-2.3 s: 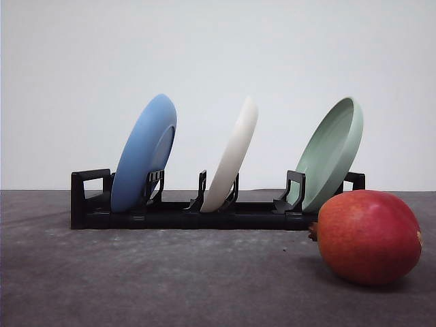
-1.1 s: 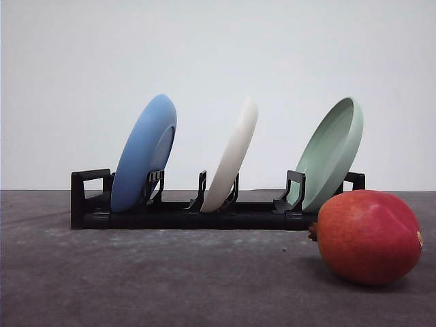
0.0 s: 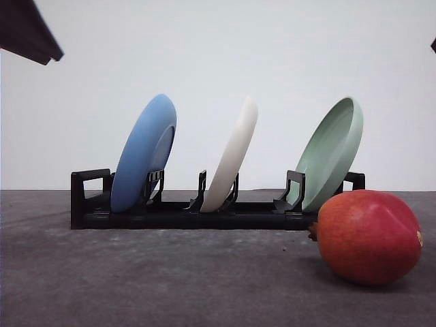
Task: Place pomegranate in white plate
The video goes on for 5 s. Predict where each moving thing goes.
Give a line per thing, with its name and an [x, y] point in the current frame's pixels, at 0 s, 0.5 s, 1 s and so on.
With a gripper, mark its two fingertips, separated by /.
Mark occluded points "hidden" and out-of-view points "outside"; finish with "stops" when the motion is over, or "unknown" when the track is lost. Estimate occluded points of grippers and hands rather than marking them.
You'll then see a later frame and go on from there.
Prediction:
white plate: [230, 155] [230, 155] [230, 155] [230, 155] [230, 155] [229, 154] [229, 127] [215, 90] [167, 73] [140, 89] [158, 153]
robot's left gripper: [56, 62]/[74, 55] [132, 34]/[148, 22] [213, 82]/[234, 80] [239, 132]/[260, 134] [252, 144]/[262, 145] [256, 144]/[257, 144] [253, 104]/[254, 104] [245, 34]/[245, 33] outside [217, 3]/[218, 2] [251, 126]/[252, 127]
robot's right gripper: [421, 46]/outside [419, 42]/outside [419, 42]/outside [419, 42]/outside [419, 42]/outside [419, 42]/outside [419, 42]/outside [419, 42]/outside [419, 42]/outside [424, 52]/outside [426, 55]/outside

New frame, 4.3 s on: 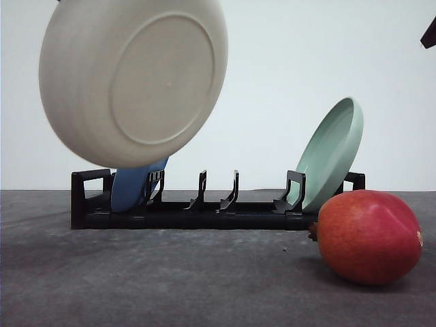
white plate: [134, 68] [152, 132] [171, 196] [179, 237] [175, 254] [171, 270] stops
robot's left gripper: outside [232, 65]/[233, 64] [289, 174]/[290, 174] [289, 252]/[290, 253] [273, 248]/[297, 272] [206, 178]/[231, 175] [43, 126]/[66, 119] outside/[12, 98] stops
robot's right gripper: [419, 43]/outside [426, 55]/outside [426, 55]/outside [427, 56]/outside [427, 56]/outside [427, 56]/outside [427, 56]/outside [396, 28]/[417, 56] [376, 148]/[419, 176] [331, 203]/[382, 219] [331, 249]/[376, 260]

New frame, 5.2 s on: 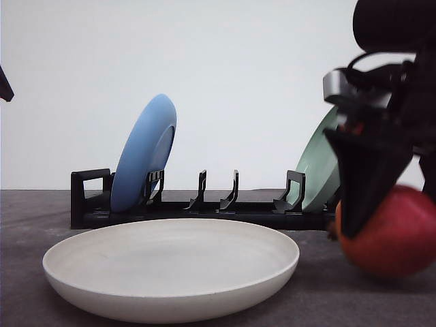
red pomegranate: [388, 230] [266, 166] [215, 207] [183, 231] [180, 232] stops
robot's left gripper: outside/[11, 98] outside/[11, 98] outside/[11, 98] outside/[11, 98] outside/[11, 98] outside/[11, 98] outside/[10, 98] outside outside outside outside
robot's right gripper: [345, 241]/[392, 252] [219, 173]/[259, 188] [135, 231]/[182, 238] [129, 240]/[188, 247] [159, 110]/[201, 131] [293, 128]/[328, 148] [338, 145]/[373, 161] [356, 153]/[357, 154] stops

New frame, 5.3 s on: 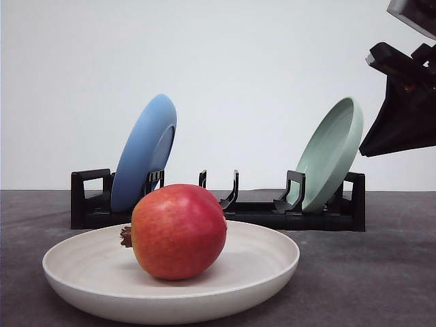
robot's right gripper: [356, 153]/[357, 154] [356, 153]/[357, 154] [375, 136]/[376, 136] outside outside stops

